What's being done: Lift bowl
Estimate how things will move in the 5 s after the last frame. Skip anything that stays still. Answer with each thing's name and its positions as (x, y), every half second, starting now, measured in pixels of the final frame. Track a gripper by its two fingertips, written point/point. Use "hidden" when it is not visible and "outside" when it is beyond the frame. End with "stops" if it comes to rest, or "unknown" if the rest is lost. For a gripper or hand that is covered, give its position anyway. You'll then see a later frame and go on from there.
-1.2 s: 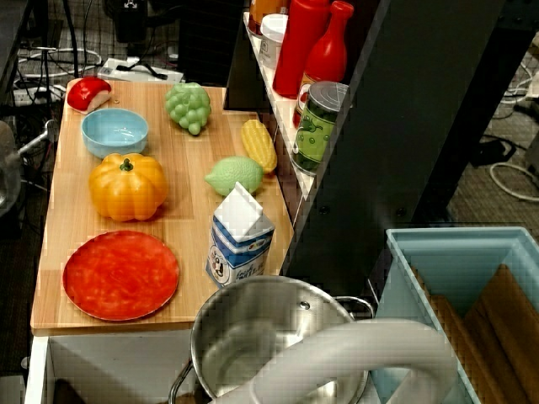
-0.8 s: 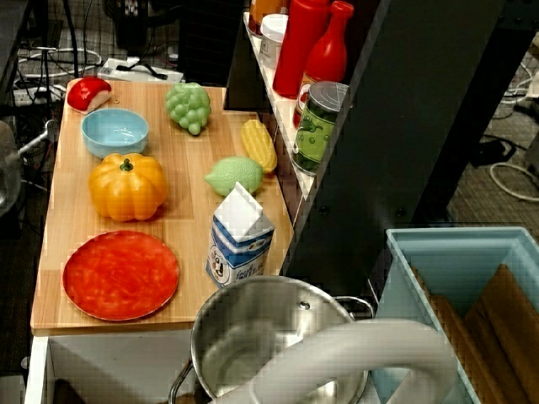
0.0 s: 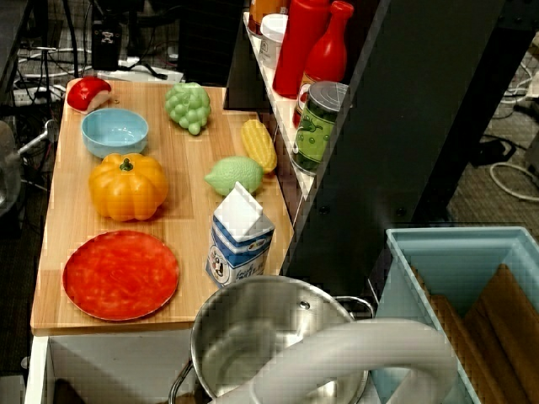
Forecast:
light blue bowl: (115, 134) (115, 134) (115, 134) (115, 134) (112, 135) (104, 137) (96, 140) (97, 128) (102, 108) (115, 75) (121, 63)
black robot gripper: (105, 69)/(106, 55) (107, 98)/(103, 81) (105, 113)/(99, 95) (103, 124)/(93, 106) (99, 131)/(90, 114) (96, 131)/(89, 119) (92, 132)/(88, 124) (93, 121)/(91, 116) (99, 103)/(97, 98) (111, 69)/(109, 64) (117, 56)/(115, 52)

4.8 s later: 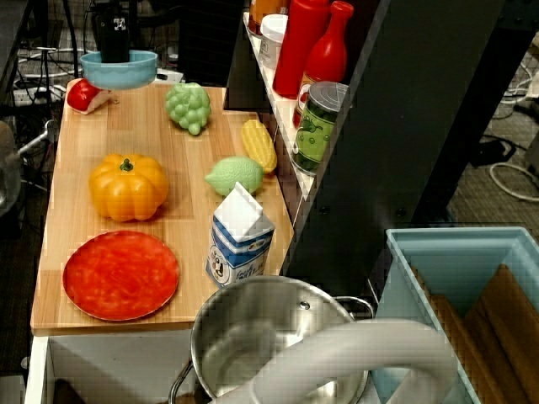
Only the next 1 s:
light blue bowl: (119, 69) (124, 55) (127, 47)
black robot gripper: (115, 62)/(114, 58) (120, 48)/(118, 44) (124, 39)/(122, 35)

